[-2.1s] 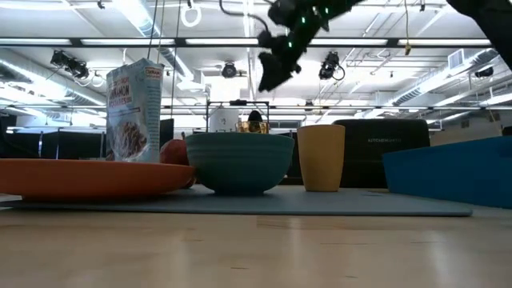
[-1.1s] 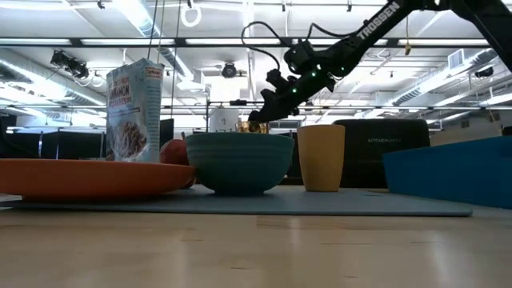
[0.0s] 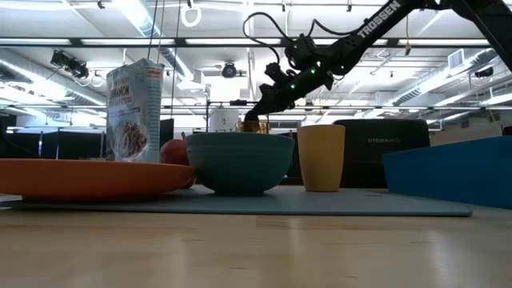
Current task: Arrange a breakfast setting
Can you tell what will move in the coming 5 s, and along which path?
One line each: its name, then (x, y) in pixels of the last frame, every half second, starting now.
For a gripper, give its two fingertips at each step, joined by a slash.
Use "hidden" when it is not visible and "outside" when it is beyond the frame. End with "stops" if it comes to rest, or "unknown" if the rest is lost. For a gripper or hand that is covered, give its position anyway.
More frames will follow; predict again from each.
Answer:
metal spoon: (252, 146) (248, 146) (247, 144) (246, 133) (255, 86) (285, 35) (321, 19) (358, 58) (357, 100) (357, 143) (355, 177)
robot's right gripper: (250, 113)/(254, 113) (244, 121)/(248, 121) (243, 116)/(245, 116) (244, 103)/(244, 103) (258, 54)/(258, 54) (286, 12)/(286, 12) (304, 9)/(304, 9) (360, 73)/(360, 74) (352, 150)/(352, 150) (346, 158)/(346, 159) (344, 161)/(344, 161)

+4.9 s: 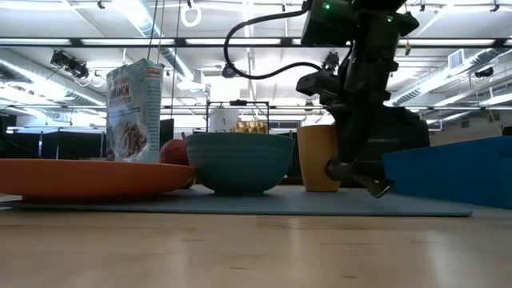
metal spoon: (357, 177) (349, 179) (369, 177) (366, 183) (364, 194) (364, 194) (365, 196) (365, 196) (363, 192) (359, 178) (362, 180)
robot's right gripper: (345, 161)/(345, 161) (341, 160)/(341, 160) (348, 161)/(348, 161) (346, 165)/(347, 165) (342, 176)/(342, 176) (344, 177)/(348, 178) (344, 165)/(353, 167) (352, 194)/(364, 196) (350, 196)/(356, 197) (349, 175)/(354, 176) (346, 181)/(351, 182)

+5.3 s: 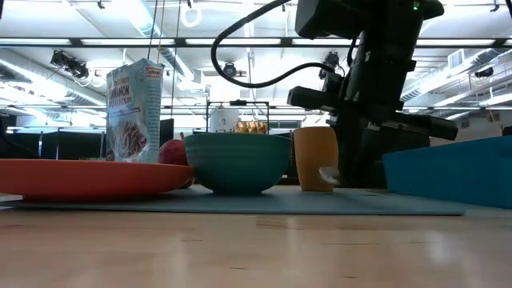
metal spoon: (364, 181) (361, 186) (358, 191) stops
cinnamon squares cereal bag: (134, 122) (134, 122) (134, 122) (134, 122) (134, 122) (134, 122) (130, 106) (125, 81) (124, 58) (145, 43) (161, 29)
robot's left gripper: outside outside outside (191, 11)/outside (157, 32)/(170, 26) (153, 62)/(166, 59) (140, 82)/(148, 80) (144, 64)/(144, 64) (146, 1)/(146, 1) outside outside
robot's right gripper: (346, 181)/(352, 183) (345, 166)/(353, 168) (345, 70)/(349, 75) (308, 13)/(315, 25) outside/(346, 13) (353, 26)/(353, 40) (349, 28)/(347, 44) (297, 34)/(298, 39) (223, 32)/(238, 34) (199, 82)/(220, 79) (195, 50)/(218, 55)

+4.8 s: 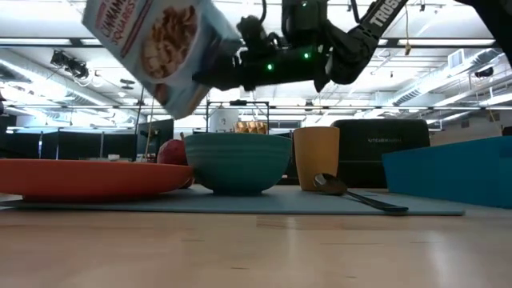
cinnamon squares cereal bag: (158, 34) (167, 22) (180, 11) (198, 0) (259, 2) (327, 19) (346, 42) (330, 42) (314, 42) (300, 42) (294, 42)
robot's right gripper: (193, 78)/(214, 78) (201, 37)/(219, 45) (210, 33)/(219, 37) (242, 5)/(249, 12) outside outside/(391, 10) (404, 11)/(396, 20) (390, 2)/(382, 11) outside/(368, 7) outside/(349, 2) outside

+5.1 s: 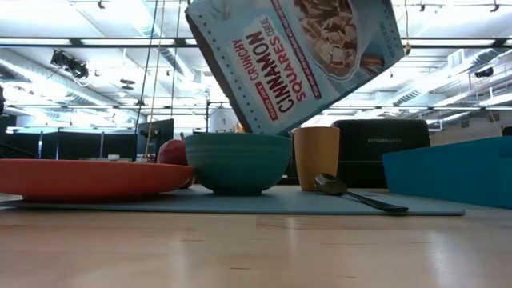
cinnamon squares cereal bag: (294, 42) (286, 35) (294, 38) (302, 42) (300, 52) (297, 58) (292, 47) (286, 36) (320, 33) (348, 14) (337, 3)
teal bowl: (238, 162) (238, 162) (238, 162) (238, 162) (246, 161) (254, 160) (251, 162) stops
robot's right gripper: outside outside outside outside outside (351, 2)/(343, 7) outside outside outside outside outside

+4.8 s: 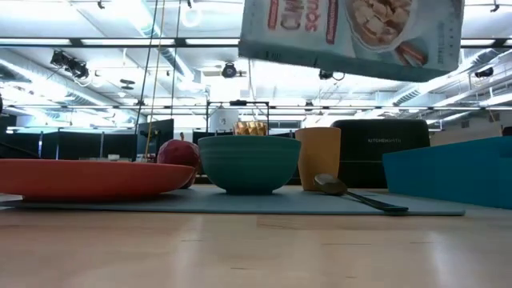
cinnamon squares cereal bag: (353, 4) (314, 2) (275, 1) (250, 0) (248, 0) (247, 0) (219, 2) (168, 46) (124, 105) (122, 115) (118, 117)
robot's left gripper: outside (190, 1)/outside outside outside outside outside outside (151, 52)/(152, 52) (119, 99)/(119, 99) (111, 111)/(121, 111) (98, 102)/(115, 100)
robot's right gripper: outside outside outside outside outside outside outside outside/(324, 6) stops

